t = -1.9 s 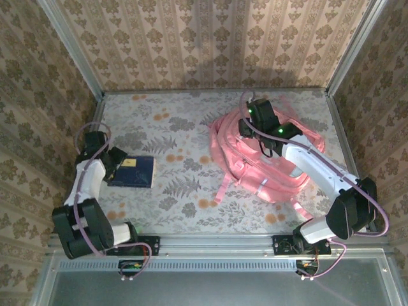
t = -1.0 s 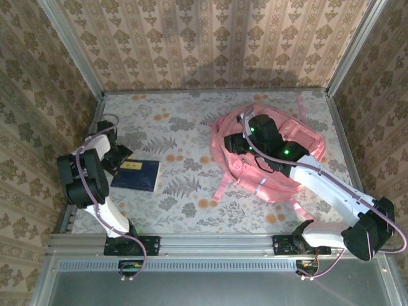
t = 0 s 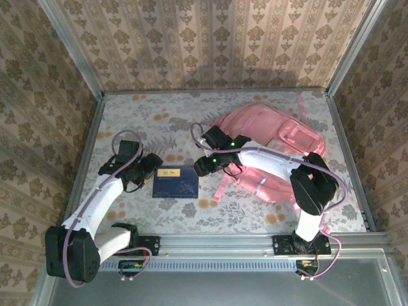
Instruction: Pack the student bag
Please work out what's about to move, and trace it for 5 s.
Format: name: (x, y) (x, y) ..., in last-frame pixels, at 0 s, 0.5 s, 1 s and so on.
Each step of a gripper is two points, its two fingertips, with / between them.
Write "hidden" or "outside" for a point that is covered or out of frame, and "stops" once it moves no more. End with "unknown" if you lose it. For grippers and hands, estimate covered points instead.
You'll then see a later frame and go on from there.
dark blue book: (176, 182) (176, 182) (177, 183) (177, 183) (176, 177) (176, 177) (176, 176) (177, 175) (178, 170) (178, 157) (183, 154)
robot's left gripper: (148, 177)/(159, 164) (156, 203)/(167, 190) (156, 202)/(168, 189) (157, 201)/(168, 188) (160, 180)/(170, 169) (156, 177)/(168, 169) (160, 177)/(170, 169) (168, 173)/(177, 165) (174, 163)/(175, 162) (174, 151)/(174, 150) (175, 150)/(176, 150)
robot's right gripper: (198, 171)/(208, 167) (184, 161)/(195, 157) (186, 173)/(197, 168) (189, 190)/(197, 186) (187, 187)/(196, 184) (185, 172)/(194, 172) (185, 173)/(192, 173) (185, 172)/(191, 173) (188, 168)/(198, 170) (188, 149)/(194, 155) (187, 148)/(187, 148)

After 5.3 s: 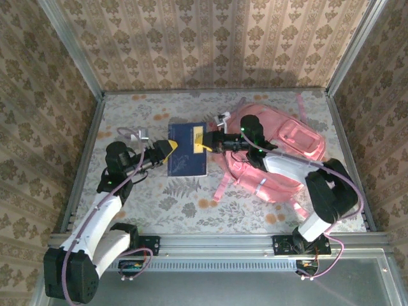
dark blue book: (187, 150) (202, 129) (200, 127) (199, 126) (200, 125) (195, 124) (179, 129) (173, 137) (173, 139) (170, 141) (169, 146)
pink backpack: (266, 152) (266, 152) (266, 152) (266, 152) (266, 152) (266, 152) (266, 152) (266, 152) (266, 152) (263, 153) (244, 152)
robot's left gripper: (173, 149)/(176, 144) (177, 149)/(180, 142) (181, 145)/(184, 138) (186, 133)/(187, 132) (190, 136)/(191, 134) (188, 136)/(189, 135) (167, 134)/(168, 134) (162, 145)/(164, 145) (162, 145)/(164, 145) (160, 146)/(161, 145) (157, 152)/(158, 152)
robot's right gripper: (196, 141)/(196, 142) (213, 126)/(214, 127) (210, 126)/(210, 127) (210, 125)/(210, 126) (212, 125)/(213, 126) (214, 124)/(216, 131) (245, 117)/(251, 122) (247, 119)/(252, 124) (242, 119)/(246, 122) (238, 119)/(239, 119) (225, 126)/(225, 126)

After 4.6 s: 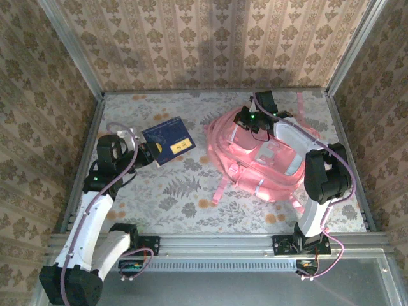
dark blue book: (169, 141) (169, 147) (179, 150) (192, 154) hidden hidden hidden hidden hidden hidden hidden
pink backpack: (262, 153) (239, 152) (236, 151) (235, 151) (235, 151) (235, 151) (235, 151) (235, 151) (231, 154) (238, 153) (238, 155)
robot's left gripper: (158, 147)/(160, 147) (158, 153)/(160, 152) (167, 155)/(167, 154) (177, 159)/(178, 158) (204, 157)/(204, 157) (228, 152)/(229, 152) (226, 152)/(230, 148) (199, 153)/(204, 148) (165, 162)/(172, 157) (194, 182)/(203, 183) (199, 189)/(208, 192)
robot's right gripper: (234, 121)/(235, 121) (226, 125)/(226, 125) (233, 120)/(233, 121) (232, 118)/(232, 118) (232, 118)/(232, 118) (232, 119)/(232, 119) (233, 119)/(233, 119) (237, 118)/(237, 118) (225, 127)/(225, 127) (222, 125)/(223, 125) (222, 131)/(231, 133)

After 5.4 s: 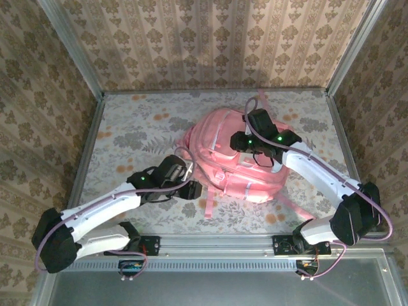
pink backpack: (238, 155) (237, 154) (237, 153) (237, 152) (237, 152) (237, 151) (237, 150) (235, 151) (240, 148) (245, 144) (245, 143)
robot's left gripper: (191, 188)/(200, 190) (191, 189)/(200, 191) (192, 188)/(201, 190) (195, 195)/(205, 198) (205, 192)/(214, 197) (214, 186)/(220, 189) (214, 185)/(215, 186) (211, 185)/(213, 186) (224, 184)/(226, 185) (234, 185)/(235, 186) (236, 184)/(236, 185)
robot's right gripper: (233, 142)/(239, 143) (236, 148)/(243, 152) (229, 143)/(233, 147) (229, 141)/(230, 142) (230, 141)/(230, 141) (230, 140)/(230, 141) (231, 139)/(232, 140) (236, 135)/(246, 141) (253, 169)/(262, 176) (247, 179)/(253, 191) (250, 175)/(250, 176)

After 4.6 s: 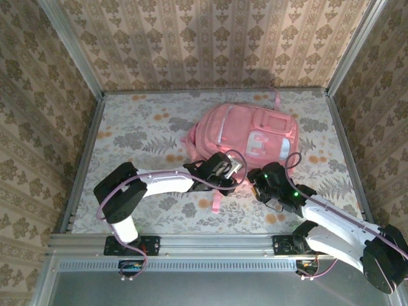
robot's left gripper: (234, 185)/(235, 186) (236, 184)/(237, 185) (236, 184)/(238, 186) (235, 184)/(236, 185) (227, 180)/(227, 181) (213, 175)/(214, 176) (205, 176)/(205, 176) (220, 181)/(221, 181) (236, 184)/(236, 184) stops
robot's right gripper: (247, 176)/(252, 187) (251, 175)/(251, 176) (250, 175)/(251, 176) (250, 175)/(250, 176) (250, 175)/(250, 176) (252, 175)/(252, 175) (255, 168)/(256, 168) (265, 153)/(274, 159) (252, 174)/(257, 182) (250, 167)/(252, 175) (252, 170)/(252, 170)

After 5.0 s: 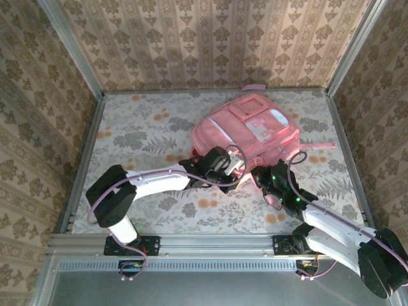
pink backpack: (245, 138) (245, 139) (244, 138) (228, 137) (218, 139) stops
robot's left gripper: (238, 183)/(238, 183) (224, 177)/(224, 177) (208, 174)/(209, 174) (207, 180)/(207, 181) (218, 185)/(218, 186) (219, 185)/(219, 185) (219, 184)/(219, 184) (215, 180)/(215, 180) (214, 181)/(215, 181) (215, 185)/(216, 186) (215, 188)/(217, 189)
robot's right gripper: (252, 170)/(252, 170) (253, 169)/(254, 170) (252, 167)/(252, 167) (236, 159)/(236, 160) (241, 150)/(249, 154) (232, 166)/(238, 175) (223, 165)/(226, 171) (227, 166)/(227, 166) (227, 167)/(227, 167) stops

